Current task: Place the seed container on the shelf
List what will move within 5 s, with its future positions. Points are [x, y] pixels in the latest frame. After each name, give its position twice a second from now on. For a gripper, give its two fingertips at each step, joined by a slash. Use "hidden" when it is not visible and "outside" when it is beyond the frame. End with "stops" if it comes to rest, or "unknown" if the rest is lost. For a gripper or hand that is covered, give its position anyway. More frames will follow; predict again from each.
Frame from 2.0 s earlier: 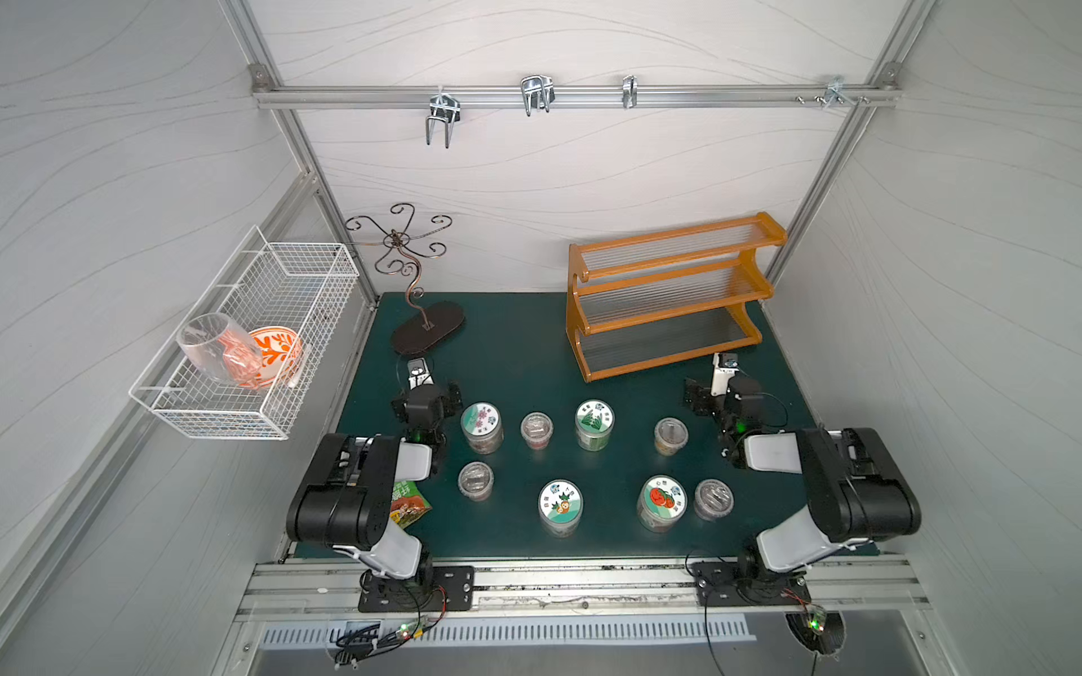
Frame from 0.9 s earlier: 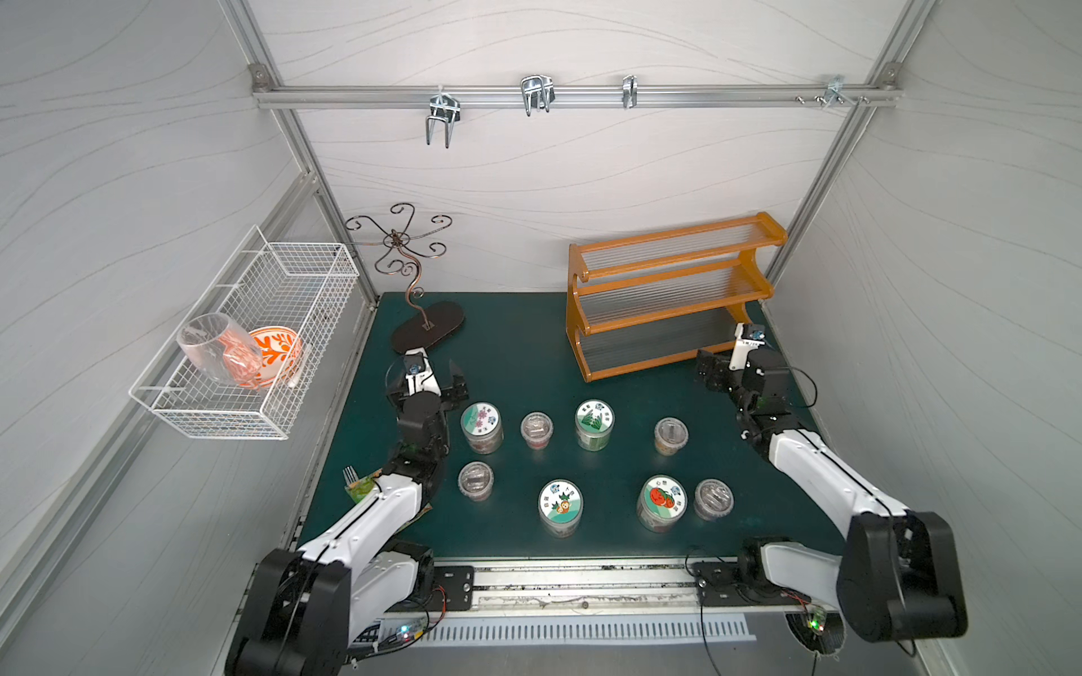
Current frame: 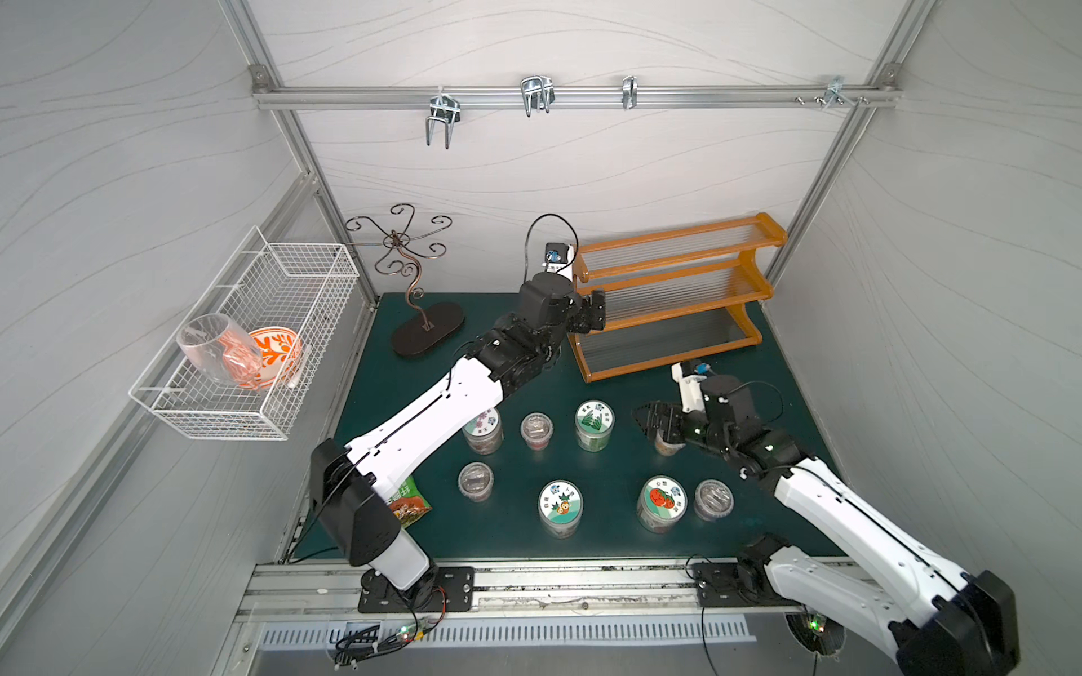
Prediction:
orange three-tier wooden shelf: [668, 297] [668, 297] [668, 297] [668, 297] [649, 307] [619, 315] [608, 317] [599, 318] stops
left gripper: [585, 299]/[604, 297] [558, 265]/[622, 265] [556, 264]/[614, 260] [567, 265]/[593, 262] [541, 267]/[563, 267] [505, 273]/[523, 273] [490, 276]/[508, 276] [480, 277]/[497, 277] [469, 265]/[488, 263] [464, 270]/[485, 266] [492, 323]/[514, 321]
right gripper: [637, 409]/[644, 434] [617, 434]/[629, 461] [632, 434]/[642, 466] [634, 436]/[642, 466] [634, 434]/[642, 466] [632, 433]/[641, 465] [629, 429]/[637, 460] [629, 426]/[638, 456] [635, 412]/[645, 443] [652, 393]/[658, 423] [660, 393]/[662, 421]

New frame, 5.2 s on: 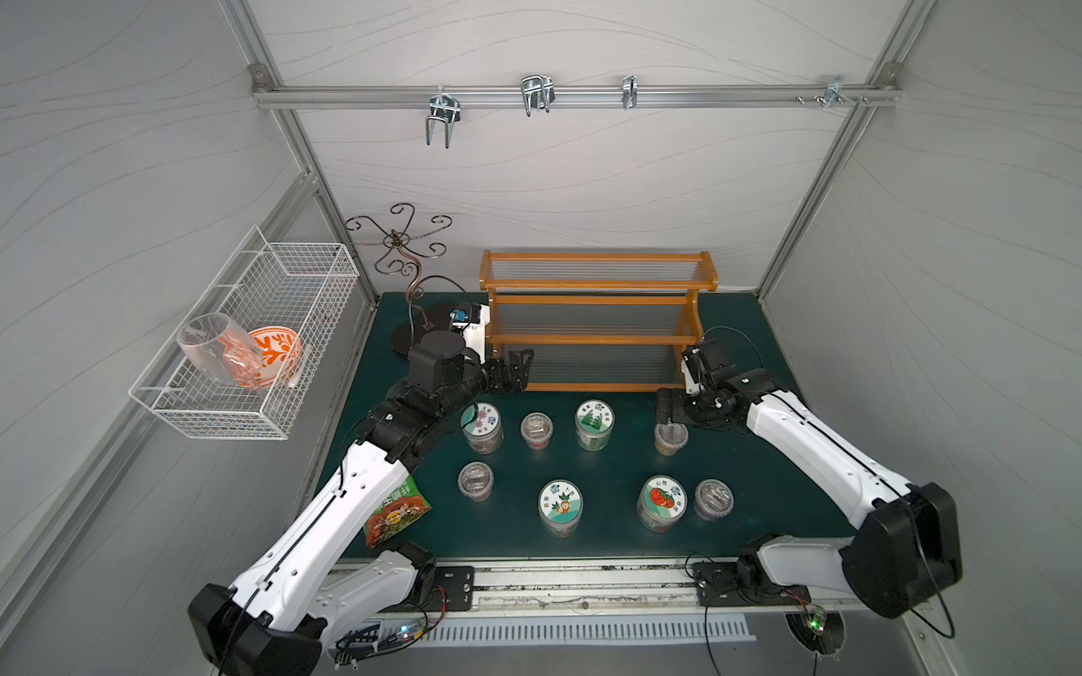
clear cup with yellow seeds: [670, 436] [670, 436] [671, 436] [666, 424] [649, 387] [627, 393] [611, 402] [610, 410] [615, 417] [615, 412] [605, 386]
left gripper: [511, 352]/[533, 352] [503, 360]/[524, 359] [500, 363]/[521, 362] [507, 370]/[526, 368] [588, 404]/[565, 434] [601, 414]/[584, 443] [601, 413]/[607, 439] [605, 411]/[614, 437] [608, 408]/[622, 433] [605, 403]/[621, 426] [590, 384]/[615, 399]
right gripper: [659, 397]/[661, 424] [656, 425]/[685, 436] [656, 431]/[688, 436] [651, 419]/[683, 424] [636, 380]/[661, 394] [613, 386]/[640, 400] [597, 395]/[624, 408] [597, 403]/[621, 416] [602, 409]/[624, 424] [598, 401]/[619, 423] [610, 386]/[634, 412]

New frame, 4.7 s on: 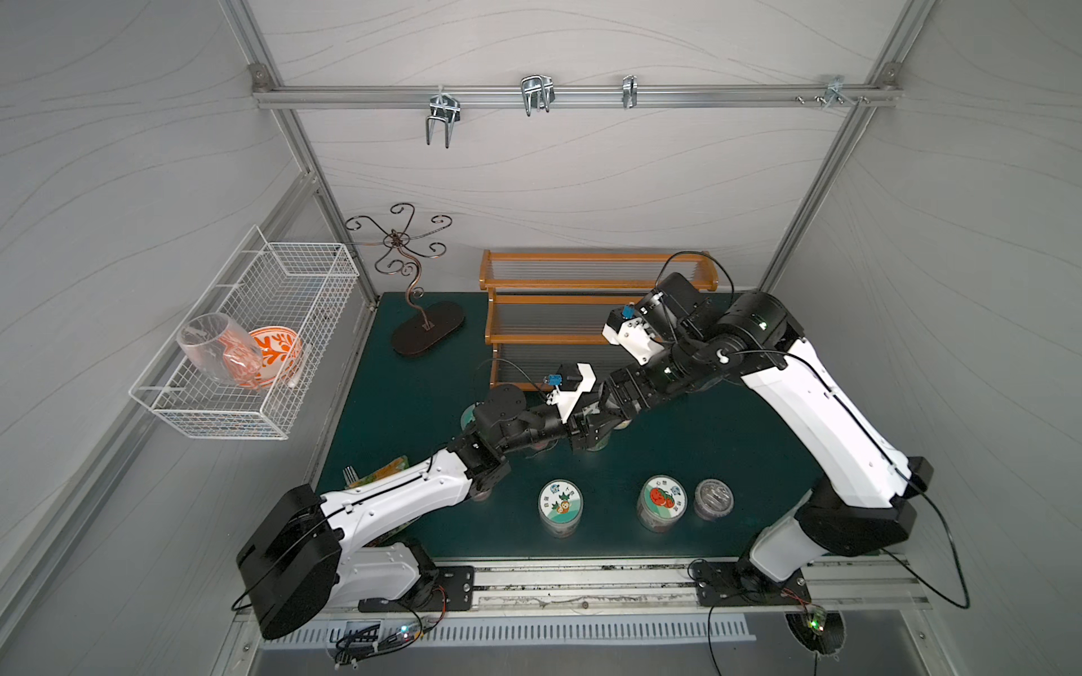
clear cup with yellow seeds: [614, 407] [597, 367] [552, 296] [527, 257] [516, 257] stops
left gripper: [602, 399]/[620, 421] [580, 370]/[610, 380] [533, 305]/[570, 309] [508, 268]/[548, 269] [497, 265]/[536, 267] [482, 262]/[534, 264] [473, 263]/[525, 262] [472, 277]/[514, 280] [488, 295]/[518, 294] [485, 341]/[504, 338] [471, 383]/[486, 382]
right gripper: [595, 395]/[615, 422] [624, 377]/[651, 402] [632, 384]/[658, 408] [634, 391]/[660, 413] [634, 392]/[659, 414] [634, 392]/[659, 414] [634, 395]/[659, 416] [635, 397]/[661, 416] [631, 400]/[652, 420] [576, 421]/[597, 446] [535, 428]/[554, 453]

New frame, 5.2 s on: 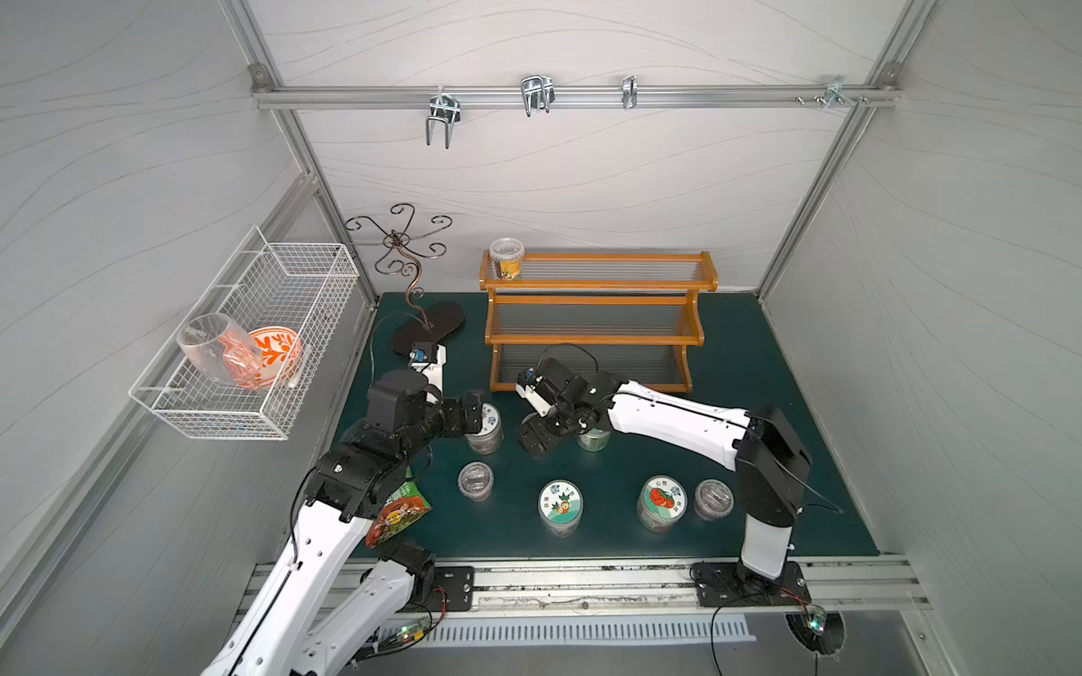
clear cup with red seeds: [536, 431] [536, 431] [536, 431] [541, 433] [560, 411] [588, 401] [609, 402] [615, 405] [618, 406] [608, 378] [594, 341]
left gripper: [467, 397]/[480, 397] [465, 396]/[481, 395] [463, 399]/[480, 397] [468, 405]/[486, 405] [501, 401]/[495, 429] [545, 391]/[524, 421] [596, 405]/[574, 437] [611, 398]/[605, 434] [619, 395]/[624, 425] [605, 371]/[620, 395] [584, 340]/[608, 357]
right gripper: [521, 431]/[539, 455] [516, 434]/[538, 454] [516, 433]/[539, 453] [524, 433]/[549, 450] [545, 406]/[570, 424] [574, 396]/[600, 411] [596, 396]/[621, 410] [602, 400]/[624, 417] [605, 399]/[625, 417] [616, 401]/[637, 422] [632, 405]/[652, 427]

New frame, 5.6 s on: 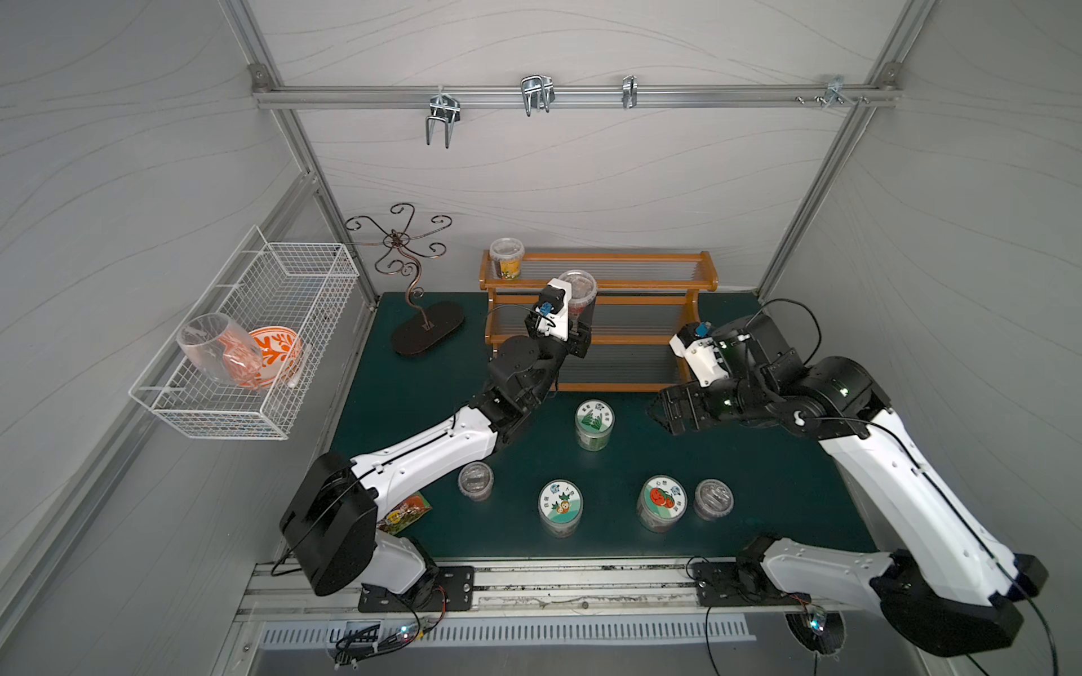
clear cup with red seeds: [576, 294] [567, 272] [560, 262] [555, 258] stops
left gripper: [558, 301]/[593, 309] [547, 280]/[585, 285] [540, 269]/[580, 271] [535, 264]/[575, 266] [528, 264]/[577, 264] [521, 267]/[575, 268] [514, 274]/[568, 275] [498, 326]/[538, 331] [473, 397]/[499, 409] [458, 480]/[492, 480] [458, 487]/[499, 483]
right gripper: [651, 409]/[671, 434] [654, 415]/[676, 440] [654, 416]/[676, 441] [654, 416]/[676, 441] [653, 416]/[675, 441] [652, 416]/[674, 442] [651, 417]/[673, 443] [640, 424]/[664, 448] [626, 431]/[651, 453] [605, 443]/[634, 465] [601, 450]/[632, 473]

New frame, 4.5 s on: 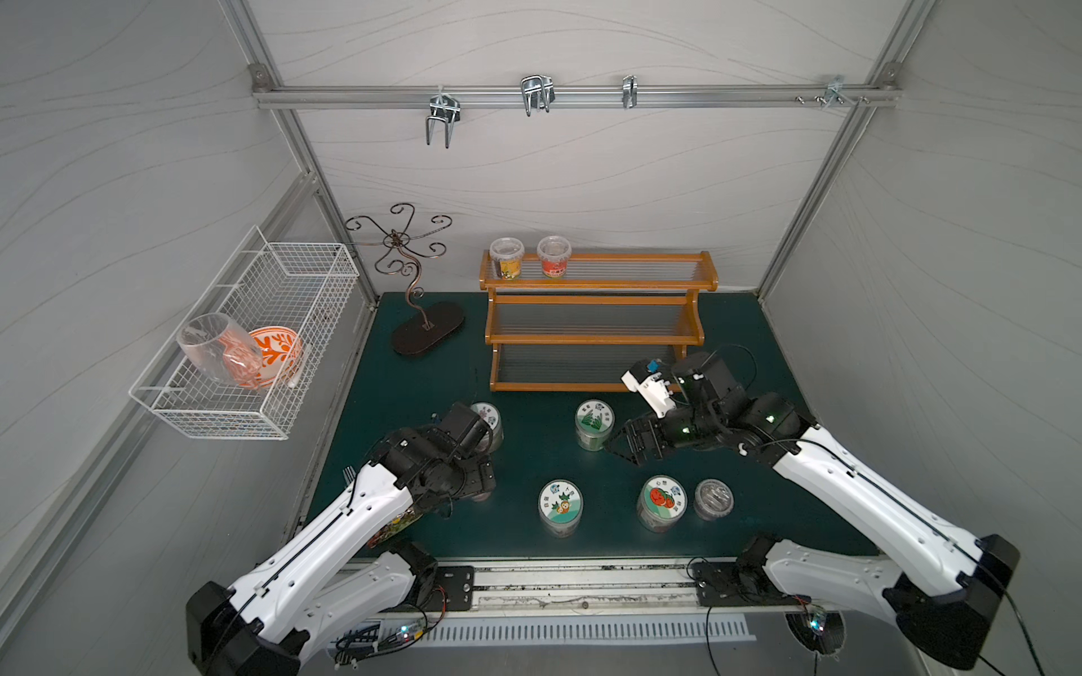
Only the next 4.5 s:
clear cup with pinkish seeds: [475, 482] [475, 482] [475, 482] [475, 482] [472, 479] [478, 454] [507, 441] [527, 439] stops
left gripper: [458, 480]/[492, 480] [458, 487]/[499, 483] [458, 491]/[500, 485] [457, 489]/[496, 484] [454, 486]/[493, 481] [460, 461]/[499, 453] [489, 448]/[526, 439] [507, 444]/[544, 436] stops
right gripper: [605, 443]/[634, 465] [601, 450]/[632, 473] [603, 454]/[634, 475] [599, 453]/[630, 474] [598, 453]/[629, 473] [582, 439]/[615, 460] [569, 441]/[604, 463] [549, 457]/[586, 478] [537, 457]/[574, 479] [527, 451]/[565, 475]

